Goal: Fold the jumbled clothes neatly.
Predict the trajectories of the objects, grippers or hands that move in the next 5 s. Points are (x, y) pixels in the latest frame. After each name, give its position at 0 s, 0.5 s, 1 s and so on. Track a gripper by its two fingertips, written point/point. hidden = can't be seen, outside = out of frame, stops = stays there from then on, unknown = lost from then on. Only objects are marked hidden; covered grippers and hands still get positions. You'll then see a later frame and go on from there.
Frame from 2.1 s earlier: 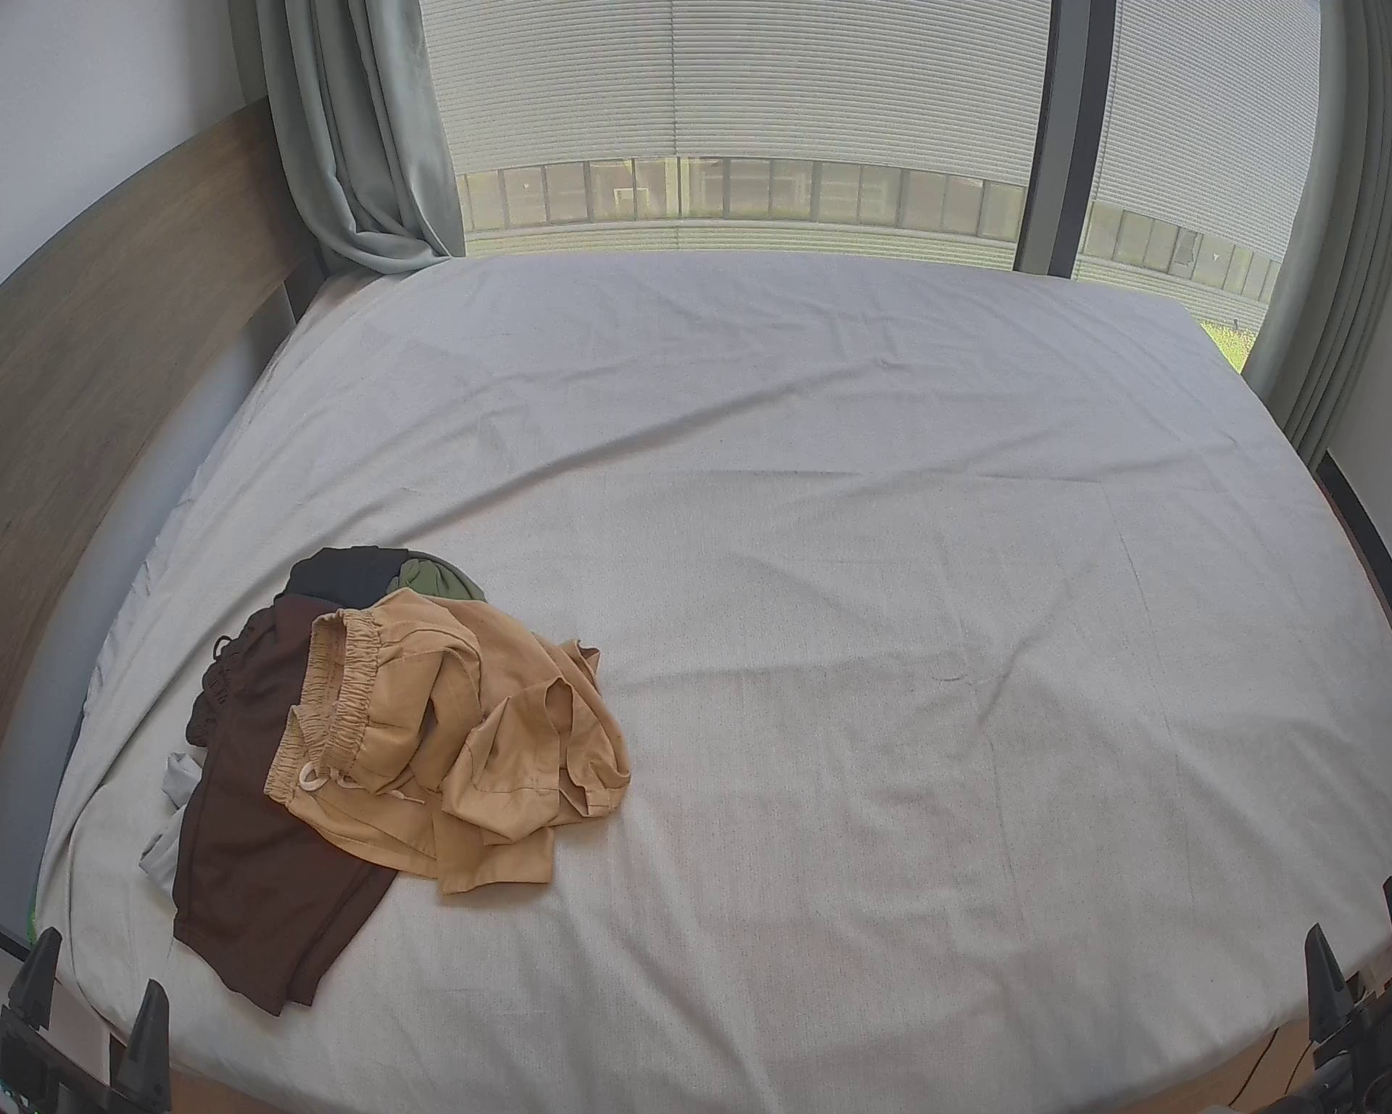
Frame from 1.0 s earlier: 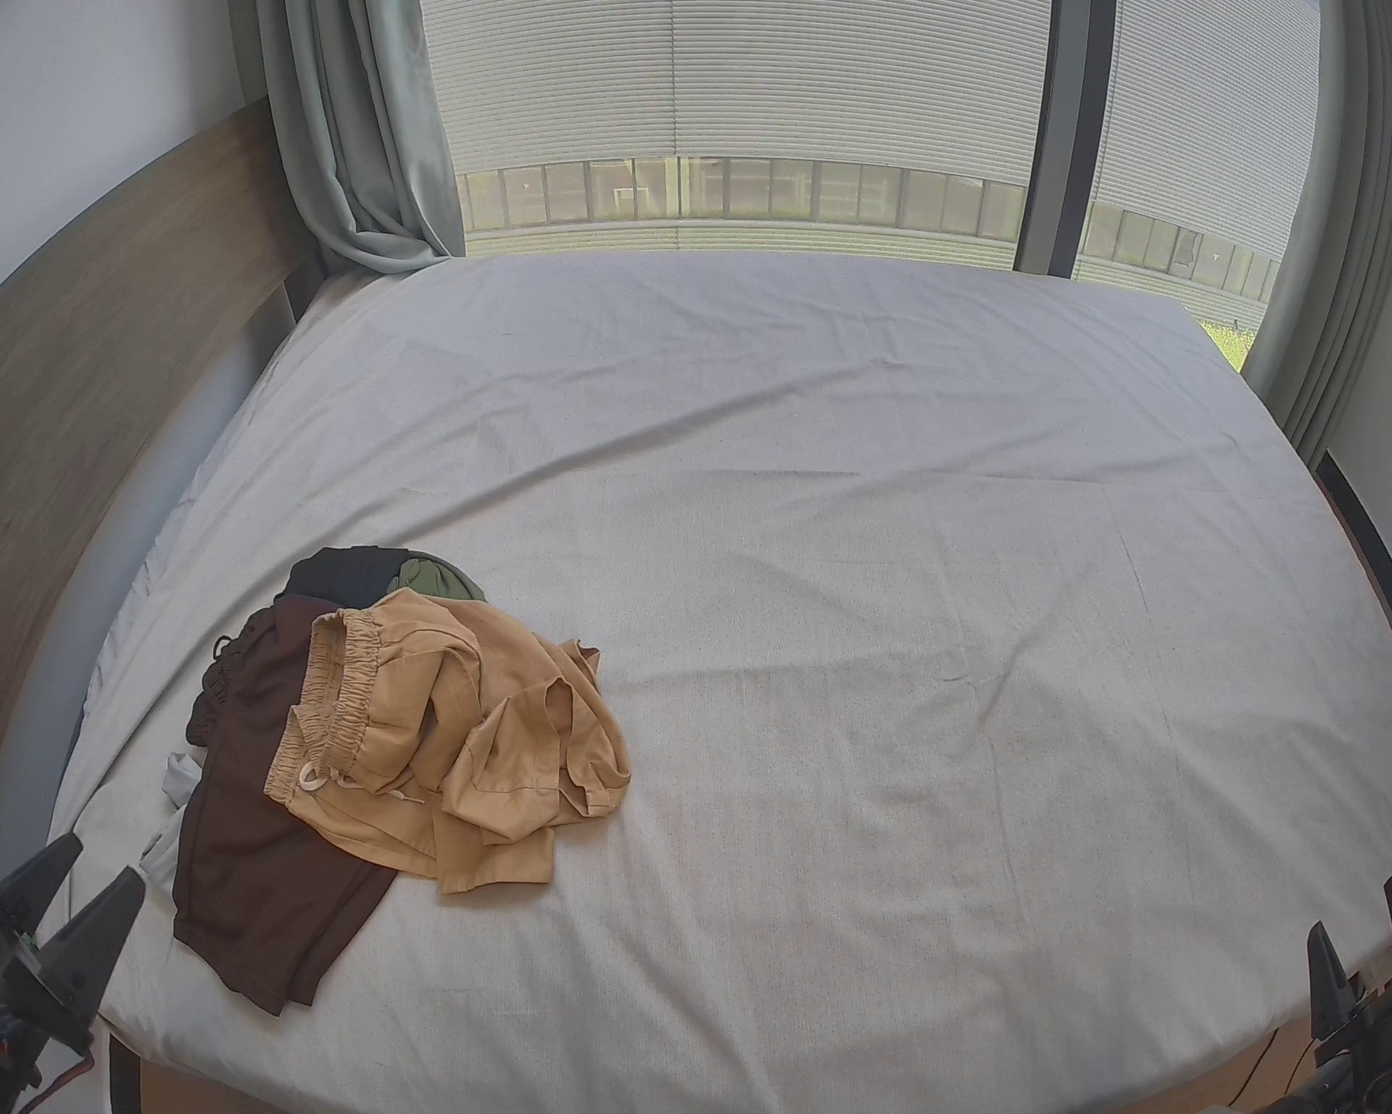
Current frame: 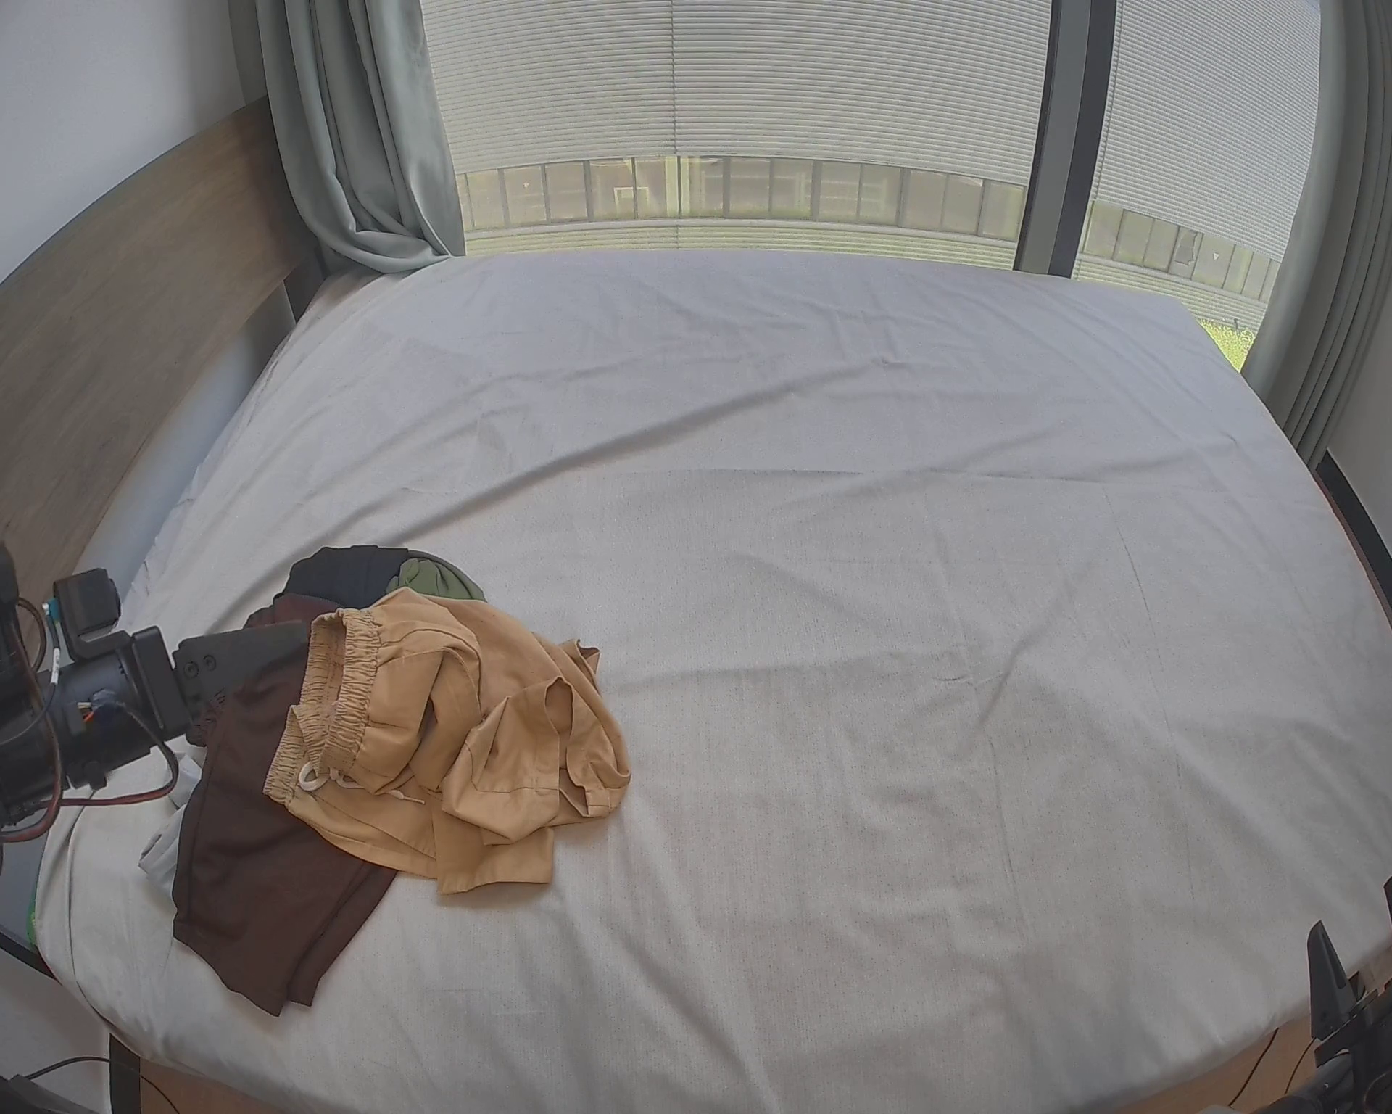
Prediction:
robot's left gripper: (255, 654)/(300, 626) (290, 669)/(335, 639) (309, 647)/(346, 609) (331, 676)/(369, 638) (356, 673)/(393, 637) (374, 676)/(408, 637) (395, 655)/(399, 650) (398, 647)/(400, 645) (388, 614)/(389, 611) (373, 566)/(374, 562) (389, 564)/(390, 560)

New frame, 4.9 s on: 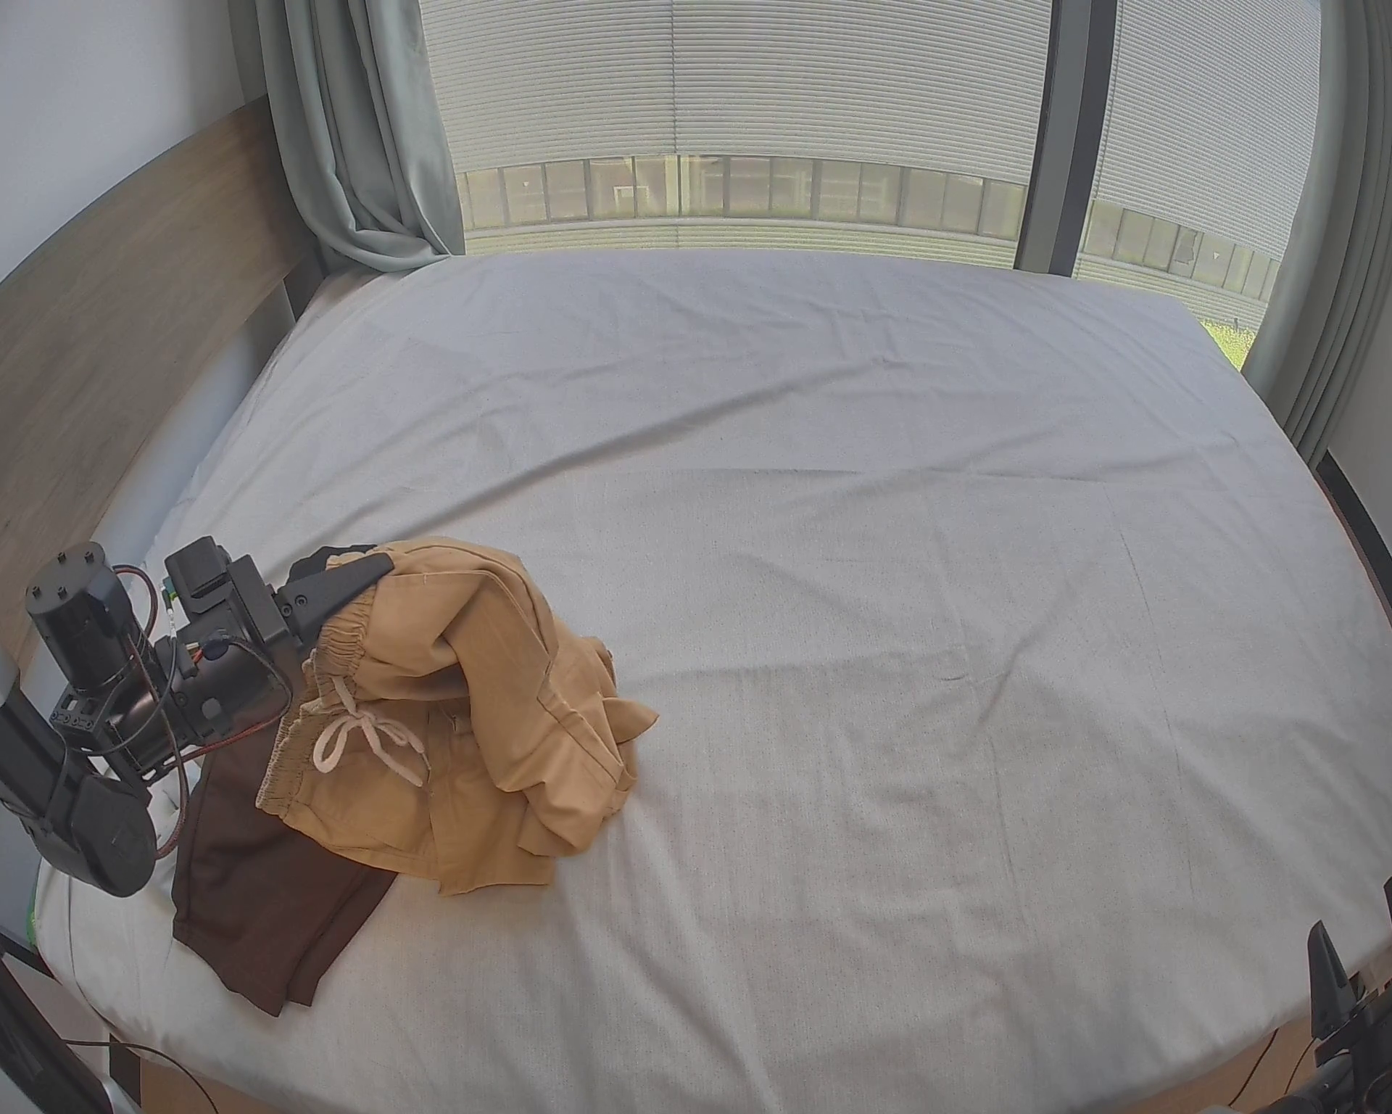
tan drawstring shorts: (452, 720) (463, 703) (514, 667) (606, 677) (752, 684) (868, 685) (975, 685) (947, 697) (823, 744) (763, 775) (749, 783)
robot's left gripper: (386, 565)/(387, 561) (405, 489)/(404, 483) (460, 404)/(458, 396) (592, 394)/(589, 385) (762, 347)/(758, 335) (932, 359)/(929, 348) (1094, 347)/(1090, 334) (955, 361)/(952, 350) (642, 579)/(641, 571) (509, 612)/(509, 606) (482, 684)/(484, 681)

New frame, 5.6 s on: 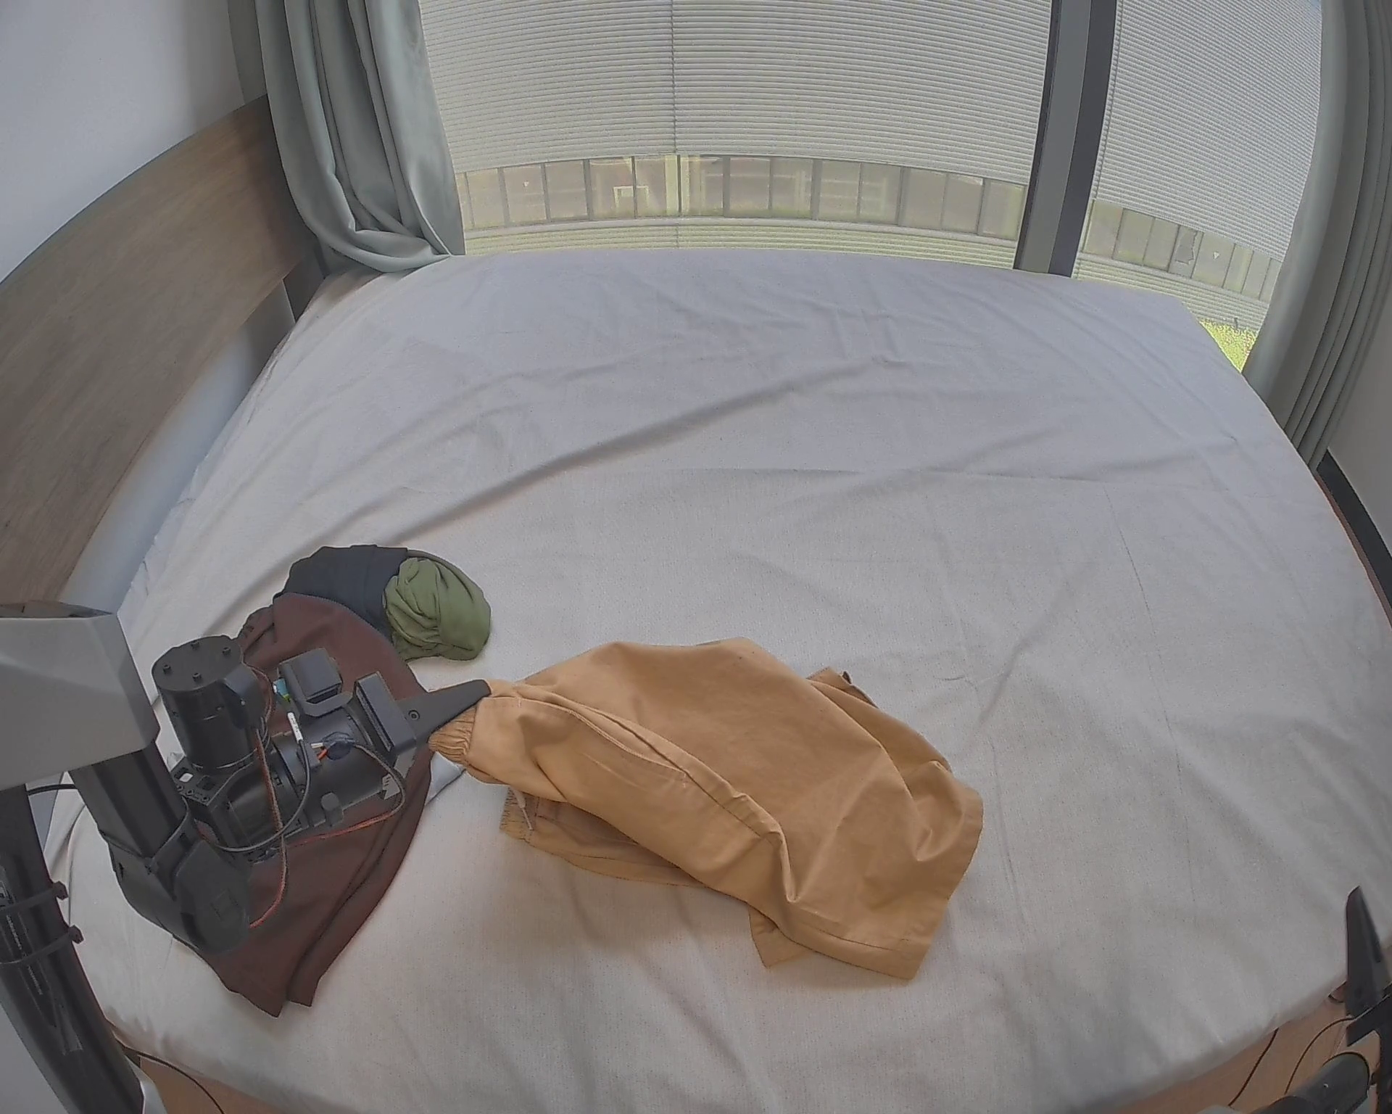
robot's left gripper: (481, 690)/(483, 687) (484, 690)/(486, 687) (488, 693)/(489, 690) (488, 697)/(490, 694) (490, 701)/(492, 697) (490, 702)/(492, 699) (491, 703)/(493, 700) (492, 703)/(494, 700) (492, 708)/(494, 705) (496, 729)/(498, 726) (486, 738)/(488, 736)
robot's right gripper: (1372, 872)/outside (1358, 748)/(1390, 698) (1179, 642)/(1226, 617) (1019, 778)/(1079, 756) (967, 870)/(1032, 850) (925, 897)/(989, 881) (891, 897)/(953, 878) (876, 904)/(935, 885) (894, 917)/(896, 916) (954, 765)/(955, 766) (972, 752)/(974, 753)

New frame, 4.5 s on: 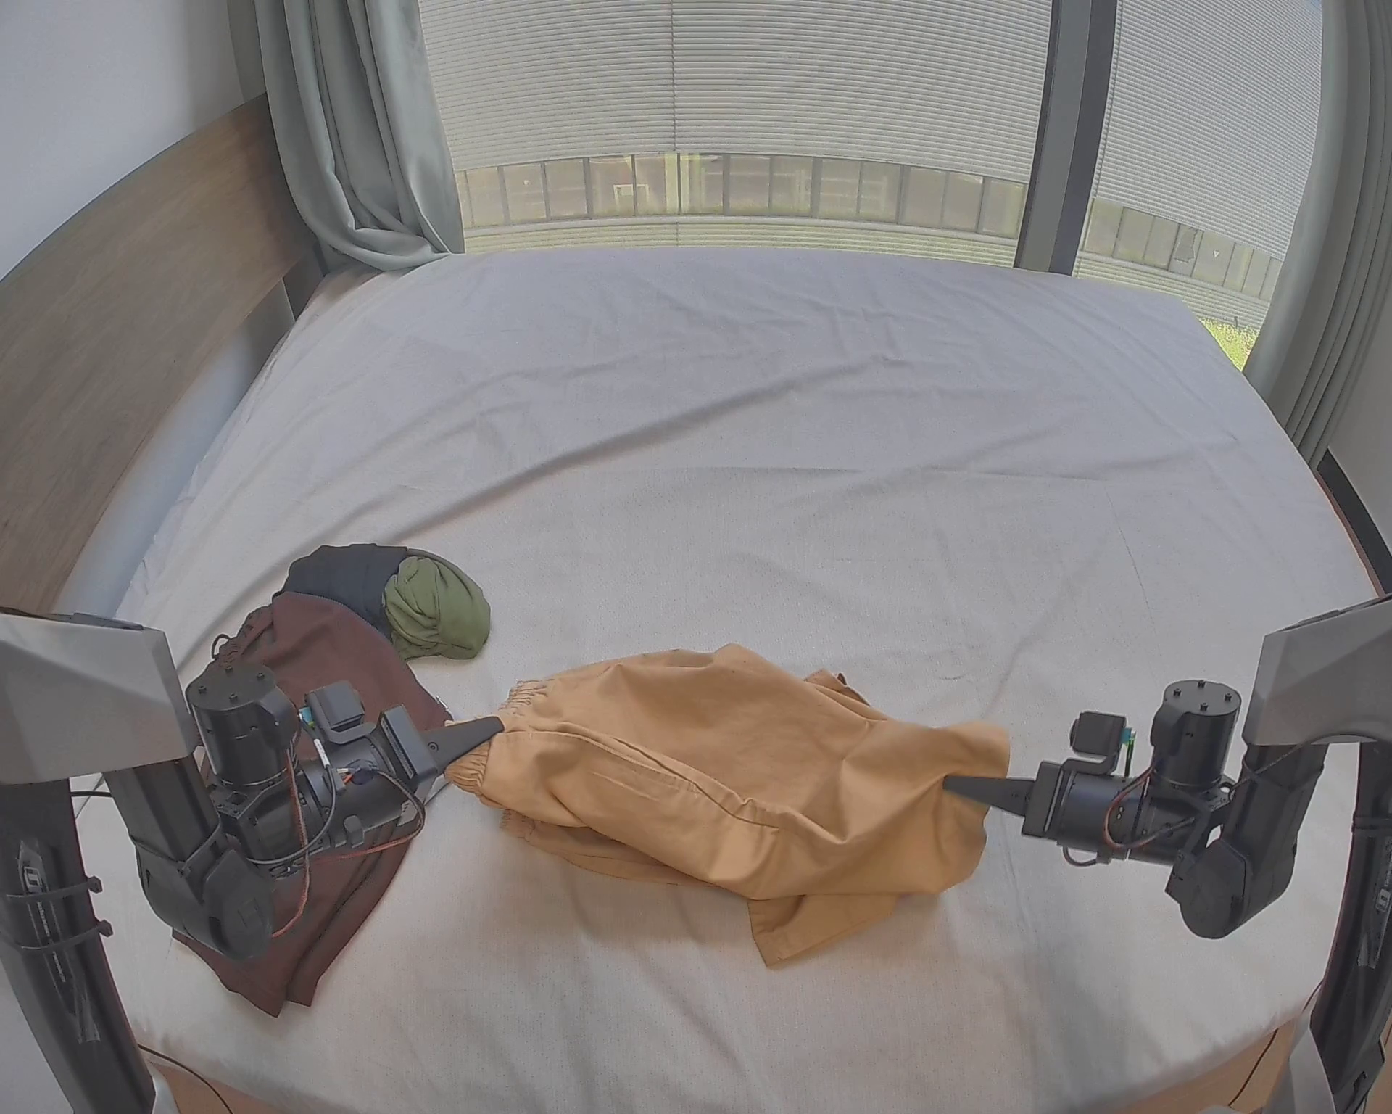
tan drawstring shorts: (733, 785) (739, 783) (739, 785) (739, 785) (739, 786) (736, 786) (730, 778) (721, 761) (723, 754) (725, 749) (728, 741)
robot's left gripper: (496, 729)/(498, 726) (486, 738)/(488, 736) (488, 739)/(490, 737) (490, 741)/(492, 738) (491, 741)/(493, 738) (491, 738)/(493, 736) (468, 681)/(469, 678) (444, 616)/(445, 613) (437, 607)/(438, 605) stops
robot's right gripper: (954, 765)/(955, 766) (972, 752)/(974, 753) (916, 828)/(956, 828) (903, 833)/(944, 824) (906, 823)/(938, 814) (925, 819)/(927, 819) (944, 765)/(946, 765) (965, 706)/(967, 705) (989, 656)/(991, 655) (1005, 630)/(1007, 630) (1014, 608)/(1015, 608)

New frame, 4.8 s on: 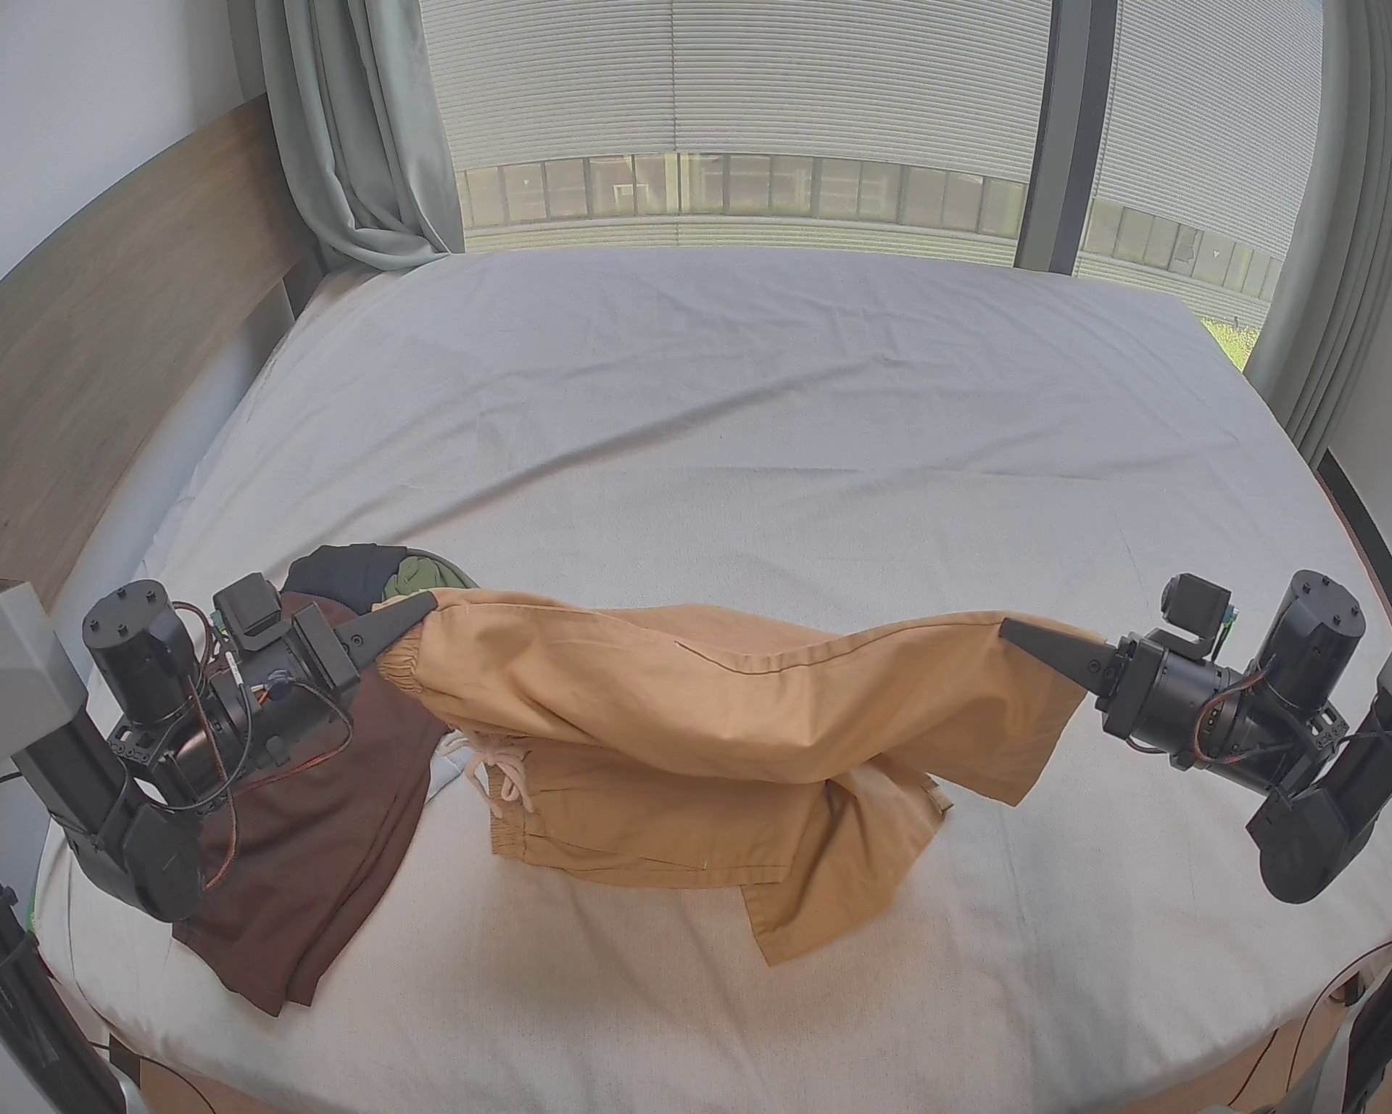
tan drawstring shorts: (726, 746) (731, 733) (739, 723) (745, 715) (737, 704) (723, 699) stops
robot's left gripper: (427, 602)/(429, 599) (415, 591)/(417, 589) (411, 590)/(413, 588) (413, 593)/(415, 590) (406, 555)/(408, 553) (407, 544)/(409, 541) (418, 524)/(420, 521) (436, 510)/(438, 506) (454, 527)/(456, 524) (474, 527)/(475, 525) (478, 521)/(479, 519)
robot's right gripper: (1008, 619)/(1009, 618) (1030, 593)/(1031, 593) (1048, 577)/(1049, 577) (1064, 566)/(1065, 567) (1041, 521)/(1042, 522) (1022, 526)/(1023, 527) (1016, 536)/(1017, 537) (998, 511)/(999, 512) (983, 501)/(985, 502) (971, 496)/(972, 497) (957, 506)/(959, 507)

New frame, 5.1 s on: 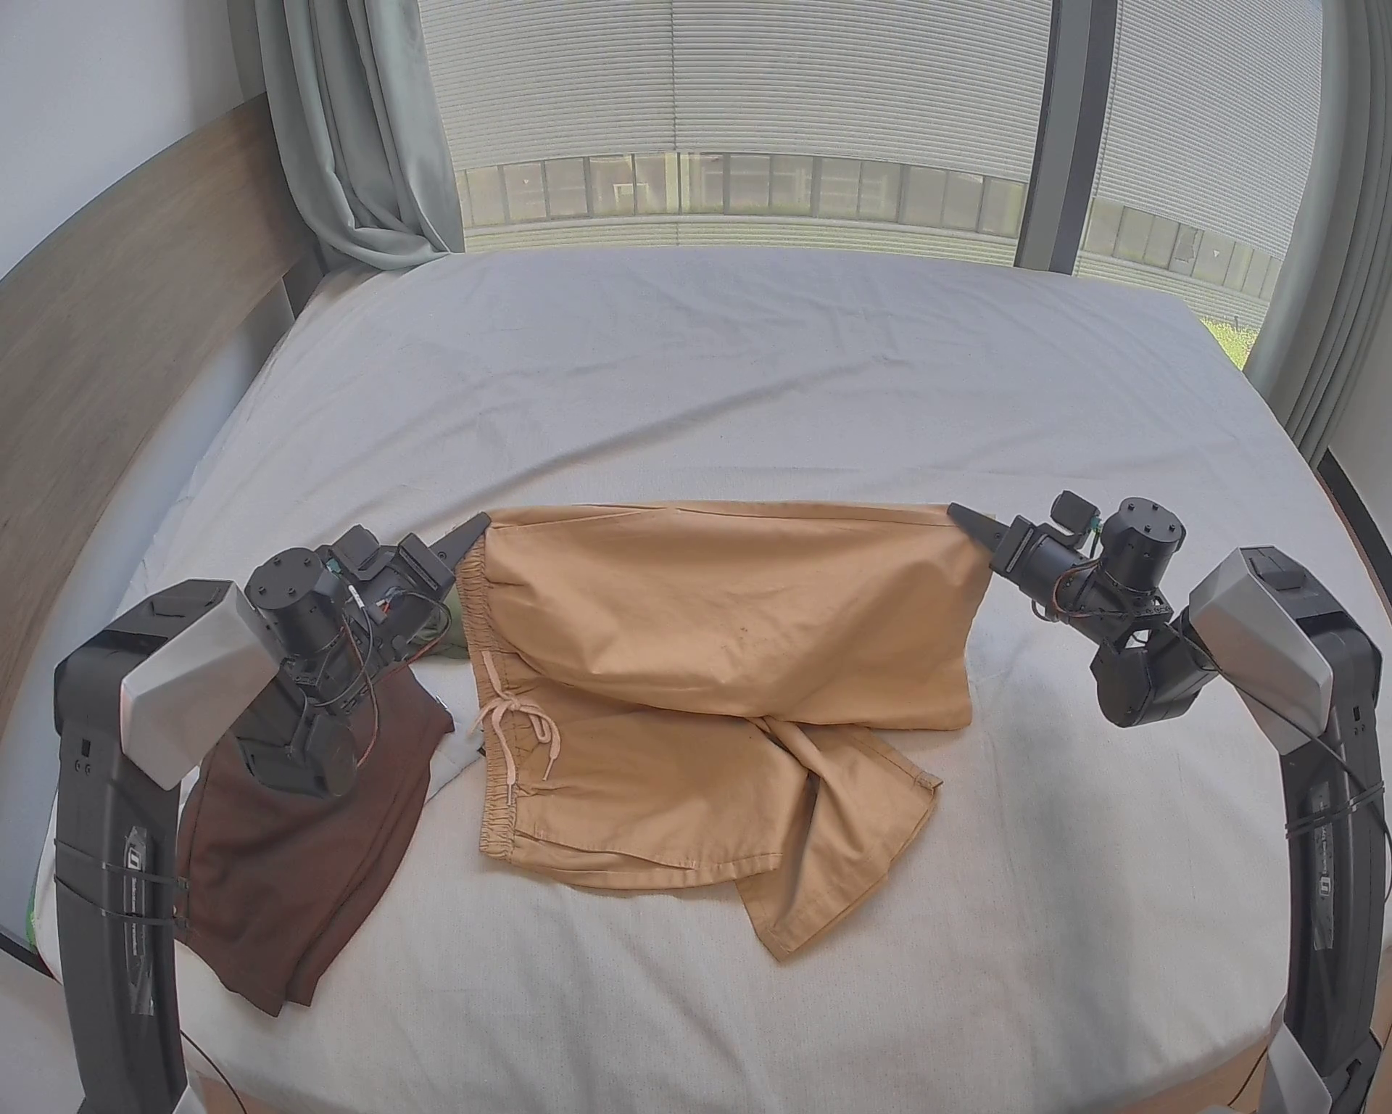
tan drawstring shorts: (716, 694) (715, 695) (707, 721) stops
robot's left gripper: (478, 520)/(480, 518) (474, 529)/(486, 507) (467, 567)/(494, 519) (438, 610)/(470, 557) (406, 631)/(441, 588) (401, 665)/(445, 637) (404, 708)/(452, 688) (413, 741)/(466, 729) stops
robot's right gripper: (956, 508)/(958, 508) (944, 478)/(962, 489) (936, 492)/(974, 516) (935, 536)/(973, 560) (953, 560)/(993, 578) (955, 592)/(997, 605) (948, 644)/(994, 663) (940, 679)/(981, 717) (925, 738)/(968, 775) (911, 762)/(956, 797) (897, 773)/(936, 800)

